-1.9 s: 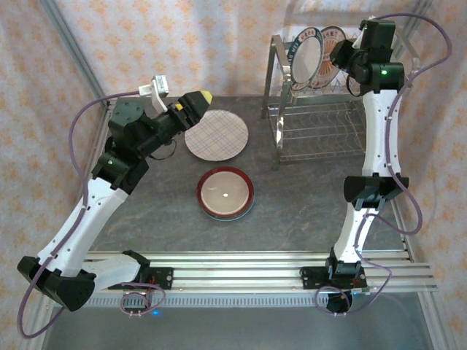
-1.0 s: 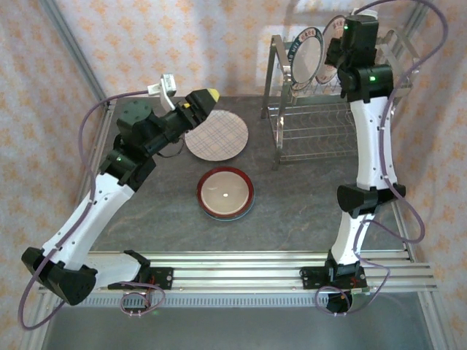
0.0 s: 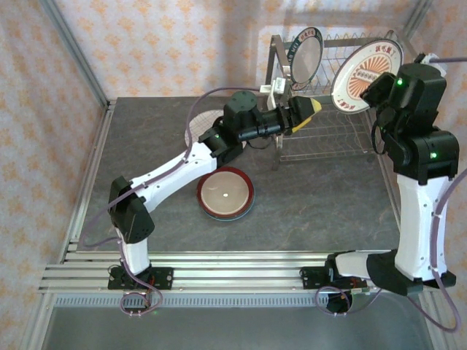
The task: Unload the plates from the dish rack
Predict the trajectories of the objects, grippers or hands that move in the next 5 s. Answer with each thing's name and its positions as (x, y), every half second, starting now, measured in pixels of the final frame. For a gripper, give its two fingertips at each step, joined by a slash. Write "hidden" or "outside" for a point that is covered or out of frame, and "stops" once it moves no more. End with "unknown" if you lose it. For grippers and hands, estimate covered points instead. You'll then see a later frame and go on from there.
white plate with orange sunburst: (367, 77) (350, 92) (343, 93) (317, 98) (238, 141) (226, 178) (225, 191) stops
robot's left gripper: (309, 115)/(318, 105) (316, 113)/(322, 104) (319, 106)/(319, 106) (295, 107)/(295, 107) (220, 148)/(220, 147) (209, 185)/(209, 185) (209, 194)/(210, 193) (208, 197)/(214, 193) (202, 200)/(213, 194) (197, 195)/(213, 187) (198, 150)/(213, 141)
robot's right gripper: (384, 79)/(386, 81) (366, 99)/(367, 101) (359, 104)/(360, 105) (349, 88)/(366, 105) (295, 111)/(316, 109) (271, 138)/(291, 129) (270, 142)/(288, 132) (268, 142)/(286, 132) (275, 135)/(296, 127) (322, 73)/(350, 76) (314, 47)/(336, 53)

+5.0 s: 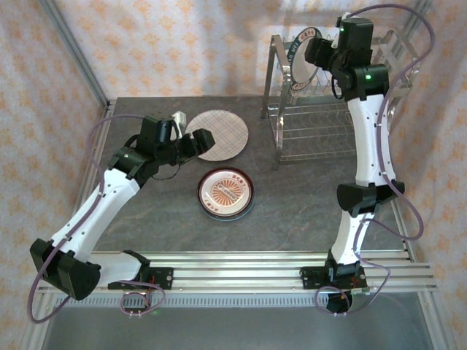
white plate with green lettered rim: (305, 59) (305, 59) (305, 59) (305, 57) (323, 44) (328, 48) (330, 57) (332, 67) (293, 85) (247, 133) (230, 183)
robot's left gripper: (198, 149)/(213, 140) (200, 128)/(212, 118) (194, 106)/(199, 96) (198, 102)/(201, 93) (240, 102)/(245, 92) (288, 100)/(294, 90) (313, 98)/(317, 88) (318, 93)/(318, 92) (291, 101)/(291, 101) (226, 149)/(226, 148) (216, 194)/(216, 193)
robot's right gripper: (313, 47)/(336, 53) (313, 51)/(325, 55) (317, 53)/(319, 54) (319, 53)/(320, 53) (336, 42)/(338, 42) (372, 40)/(373, 41) (374, 69)/(375, 69) (357, 79)/(358, 80) (323, 76)/(344, 87) (294, 103)/(313, 106) (281, 128)/(300, 132)

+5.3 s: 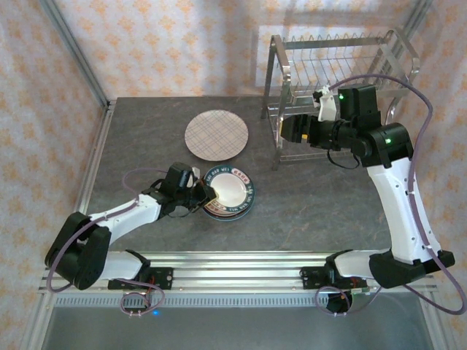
robot's left gripper: (216, 196)/(217, 196) (215, 196)/(217, 194) (211, 202)/(218, 197) (208, 204)/(218, 198) (205, 205)/(217, 200) (200, 205)/(214, 200) (187, 194)/(211, 184) (129, 177)/(152, 160) (119, 179)/(145, 171) (131, 170)/(156, 164) (137, 161)/(162, 158)
robot's right gripper: (281, 130)/(300, 133) (280, 132)/(299, 136) (280, 132)/(298, 135) (278, 130)/(296, 134) (278, 129)/(296, 133) (275, 130)/(293, 135) (295, 148)/(323, 156) (336, 180)/(364, 190) (317, 168)/(342, 173) (315, 161)/(340, 167) (316, 160)/(340, 166)

